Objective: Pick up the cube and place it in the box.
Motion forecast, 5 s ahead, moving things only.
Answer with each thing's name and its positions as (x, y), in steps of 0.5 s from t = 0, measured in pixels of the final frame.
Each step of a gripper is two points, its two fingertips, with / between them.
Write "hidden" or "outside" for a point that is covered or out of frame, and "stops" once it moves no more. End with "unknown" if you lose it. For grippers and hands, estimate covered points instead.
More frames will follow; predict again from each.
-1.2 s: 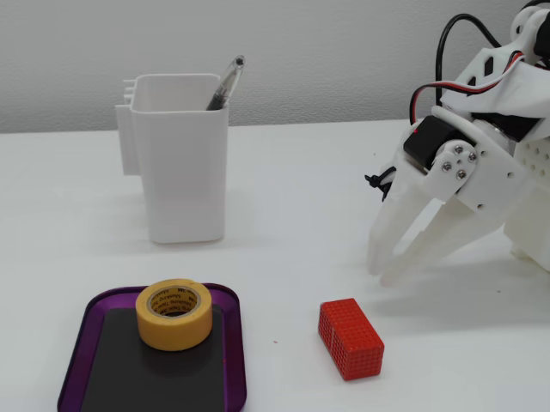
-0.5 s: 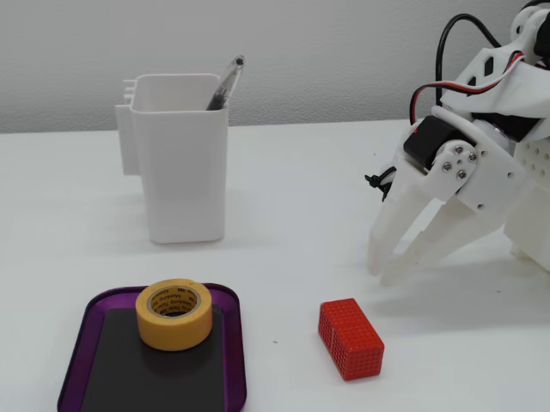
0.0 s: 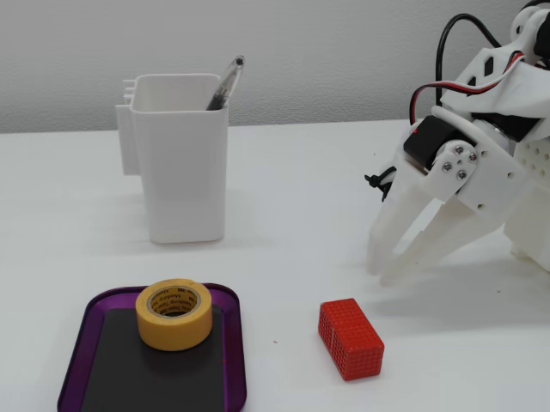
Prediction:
red block: (351, 339) (351, 339) (351, 339) (351, 339) (352, 339) (359, 338) (307, 288) (186, 245) (128, 305) (119, 338) (109, 372)
gripper: (398, 229)/(399, 230) (371, 150)/(378, 159) (406, 243)/(442, 266) (369, 288)/(401, 316) (341, 281)/(364, 308) (349, 311)/(371, 335) (321, 286)/(328, 294) (177, 211)/(180, 219) (154, 286)/(155, 296) (156, 306)/(158, 317) (159, 306)/(162, 324)

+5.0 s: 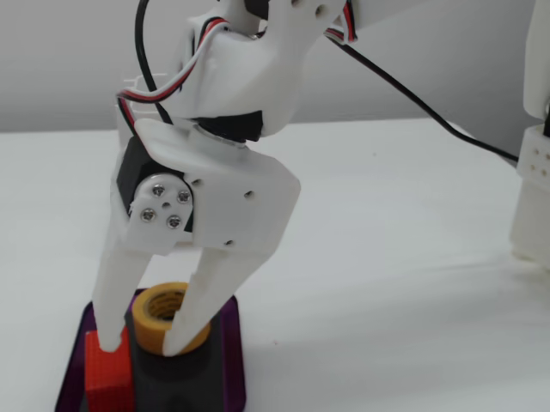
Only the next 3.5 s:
gripper: (159, 306)/(162, 324) (165, 165)/(169, 182) (313, 81)/(326, 90) (374, 178)/(386, 191) (396, 229)/(407, 245) (402, 231)/(403, 231) stops

